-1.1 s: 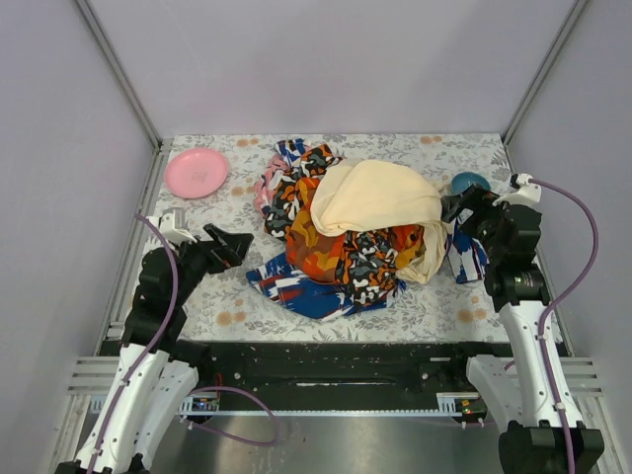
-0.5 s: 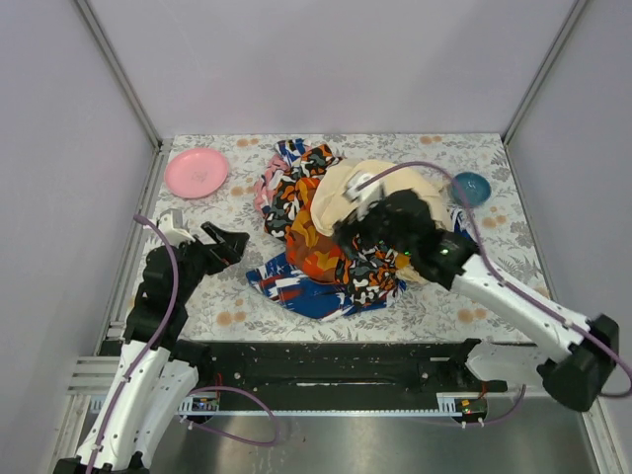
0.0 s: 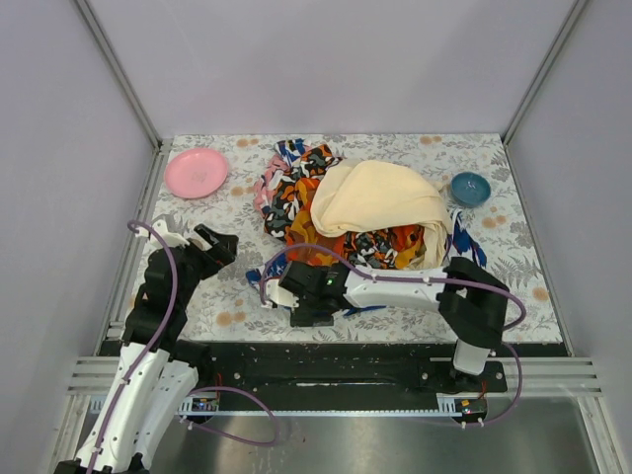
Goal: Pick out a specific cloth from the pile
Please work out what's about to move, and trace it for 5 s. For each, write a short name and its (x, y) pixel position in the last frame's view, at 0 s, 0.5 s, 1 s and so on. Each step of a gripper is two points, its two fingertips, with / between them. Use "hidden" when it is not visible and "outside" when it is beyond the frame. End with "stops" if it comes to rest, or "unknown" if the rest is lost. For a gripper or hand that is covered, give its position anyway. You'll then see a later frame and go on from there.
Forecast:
grey cloth: hidden hidden hidden (316, 209) (316, 209) (316, 209) (317, 209) (314, 207) (294, 209) (260, 211) (230, 217)
blue, white and red patterned cloth: (346, 269) (348, 256) (355, 225) (352, 185) (375, 182) (377, 188) stops
cream cloth: (383, 205) (386, 201) (393, 188) (438, 171) (473, 172) (474, 180) stops
orange camouflage cloth: (336, 231) (338, 225) (346, 209) (362, 218) (365, 225) stops
black, white and orange camouflage cloth: (338, 221) (339, 215) (342, 198) (391, 176) (407, 174) stops
pink patterned cloth: (276, 185) (278, 181) (284, 170) (289, 173) (290, 172) (290, 172) (290, 172) (292, 171) stops
left gripper: (199, 226)/(237, 238) (196, 227)/(233, 239) (192, 231)/(226, 244) (195, 228)/(230, 241) (225, 209)/(256, 228) (279, 183)/(299, 210) (306, 189)/(314, 208) (314, 196)/(318, 203) (296, 185)/(299, 192) (255, 176)/(258, 184) (225, 178)/(227, 185)
right gripper: (294, 322)/(330, 320) (291, 298)/(320, 295) (288, 233)/(300, 230) (356, 154)/(365, 152) (394, 135)/(402, 133) (401, 148)/(409, 146) (411, 157)/(418, 155) (412, 159)/(419, 157) stops

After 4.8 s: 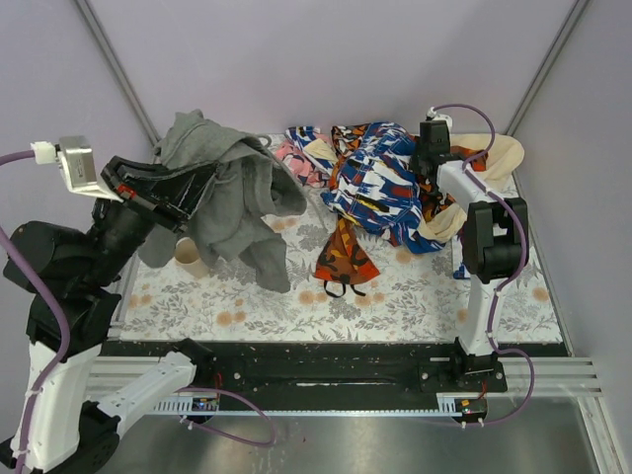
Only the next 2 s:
grey cloth: (223, 198) (245, 253) (259, 272) stops
left gripper: (213, 166)/(215, 175) (248, 206)/(250, 212) (264, 242)/(270, 251) (258, 224)/(280, 244) (239, 215)/(276, 239)
right gripper: (416, 159)/(423, 157) (417, 160)/(424, 158) (418, 159)/(425, 161) (421, 141)/(426, 168) (433, 136)/(424, 178)

